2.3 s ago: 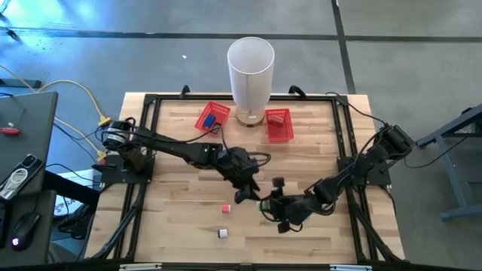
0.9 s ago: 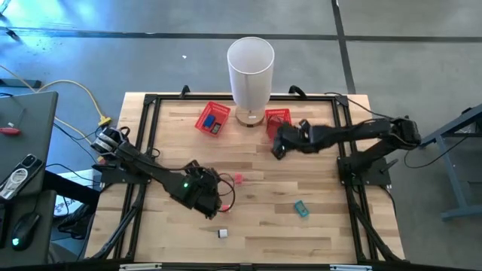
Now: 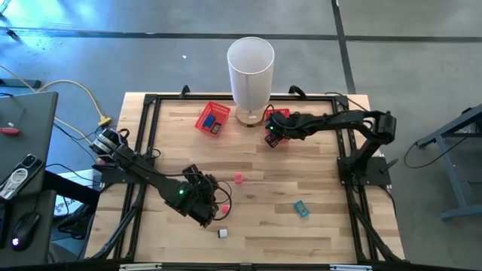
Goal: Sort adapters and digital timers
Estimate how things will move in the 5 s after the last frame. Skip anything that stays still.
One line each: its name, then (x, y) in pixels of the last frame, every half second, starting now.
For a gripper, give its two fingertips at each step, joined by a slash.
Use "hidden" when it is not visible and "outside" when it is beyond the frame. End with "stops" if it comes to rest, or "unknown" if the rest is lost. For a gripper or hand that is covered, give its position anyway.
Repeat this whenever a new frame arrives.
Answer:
robot's right gripper: (277, 130)/(281, 127) (277, 130)/(283, 125) (274, 128)/(281, 123) (271, 136)/(276, 130) (268, 147)/(273, 140) (268, 147)/(274, 139) (266, 150)/(272, 141) (266, 150)/(272, 141) (265, 149)/(275, 135) (278, 166)/(285, 149) (292, 191)/(299, 173)

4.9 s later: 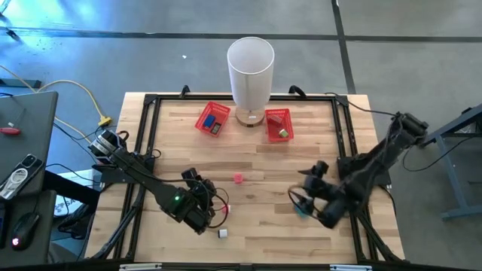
robot's left gripper: (208, 180)/(214, 191) (210, 177)/(215, 189) (211, 175)/(217, 186) (212, 174)/(218, 185) (213, 173)/(219, 184) (214, 173)/(220, 184) (214, 173)/(220, 184) (215, 174)/(221, 185) (217, 171)/(223, 182) stops
robot's right gripper: (291, 188)/(298, 170) (297, 205)/(301, 188) (300, 217)/(303, 200) (305, 216)/(309, 200) (300, 220)/(305, 205) (298, 219)/(304, 204) (296, 216)/(302, 202) (297, 221)/(302, 206) (297, 222)/(302, 207) (294, 218)/(300, 203) (296, 212)/(299, 204)

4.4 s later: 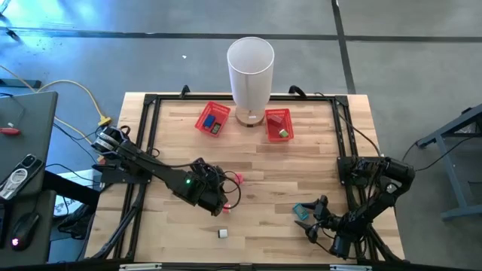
teal digital timer: (300, 212) (301, 211) (301, 211) (296, 208) (285, 205) (279, 193) (271, 189) (269, 194) stops
robot's left gripper: (217, 171)/(223, 181) (217, 171)/(223, 182) (217, 171)/(224, 182) (224, 172)/(229, 183) (239, 171)/(242, 183) (248, 174)/(249, 187) (256, 183)/(255, 196) (259, 185)/(258, 198) (262, 185)/(260, 197) (265, 191)/(261, 202) (266, 192)/(262, 202)
robot's right gripper: (295, 218)/(301, 203) (295, 214)/(299, 203) (296, 211)/(298, 205) (293, 211)/(296, 205) (278, 208)/(280, 201) (273, 197)/(275, 190) (264, 189)/(267, 182) (264, 197)/(265, 190) stops

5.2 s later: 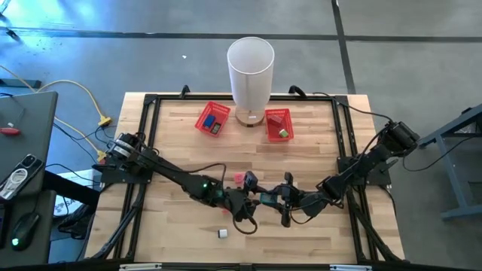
teal digital timer: (268, 199) (267, 199) (267, 200) (267, 200) hidden (254, 207) stops
robot's left gripper: (266, 191)/(262, 201) (269, 191)/(265, 201) (267, 194)/(265, 201) (266, 197)/(264, 201) (265, 198)/(263, 202) (264, 198)/(263, 202) (255, 196)/(254, 201) (248, 199)/(248, 204) (247, 205)/(246, 210) (245, 213)/(245, 218) (245, 215)/(245, 220)
robot's right gripper: (263, 202)/(264, 194) (262, 202)/(263, 195) (262, 203)/(263, 196) (262, 205)/(263, 196) (263, 207)/(264, 194) (263, 207)/(265, 193) (266, 207)/(267, 193) (268, 215)/(268, 202) (268, 215)/(268, 202) (264, 216)/(265, 204) (261, 212)/(262, 200)

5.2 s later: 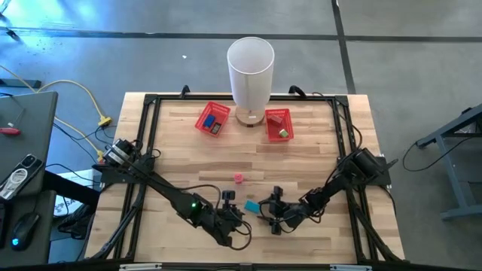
teal digital timer: (252, 206) (249, 202) (248, 199) (250, 196) (251, 194) (250, 187) (251, 179) (250, 183) stops
robot's left gripper: (245, 215)/(244, 221) (240, 223)/(240, 229) (237, 228)/(236, 233) (232, 222)/(231, 228) (234, 214)/(233, 219) (235, 201)/(232, 213) (239, 174)/(236, 186) (238, 173)/(237, 186) (242, 171)/(242, 184) (248, 173)/(247, 186) (248, 175)/(247, 184)
robot's right gripper: (259, 210)/(260, 198) (252, 204)/(254, 192) (253, 200)/(253, 193) (253, 201)/(253, 193) (254, 198)/(255, 191) (253, 192)/(254, 185) (255, 182)/(257, 175) (252, 190)/(253, 183) stops

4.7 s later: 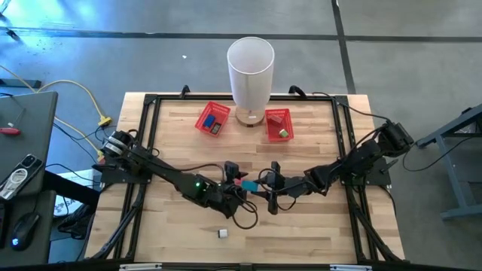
teal digital timer: (249, 186) (250, 187) (251, 188) (250, 188) (241, 184) (230, 174) (222, 162) (217, 150) (218, 130) hidden hidden
robot's left gripper: (248, 173)/(247, 185) (248, 178)/(247, 184) (247, 182)/(247, 184) (247, 184)/(247, 186) (237, 180)/(237, 182) (226, 172)/(226, 174) (216, 158)/(216, 160) (205, 144)/(206, 146) (213, 128)/(215, 130) (209, 118)/(211, 119) (209, 117)/(211, 119)

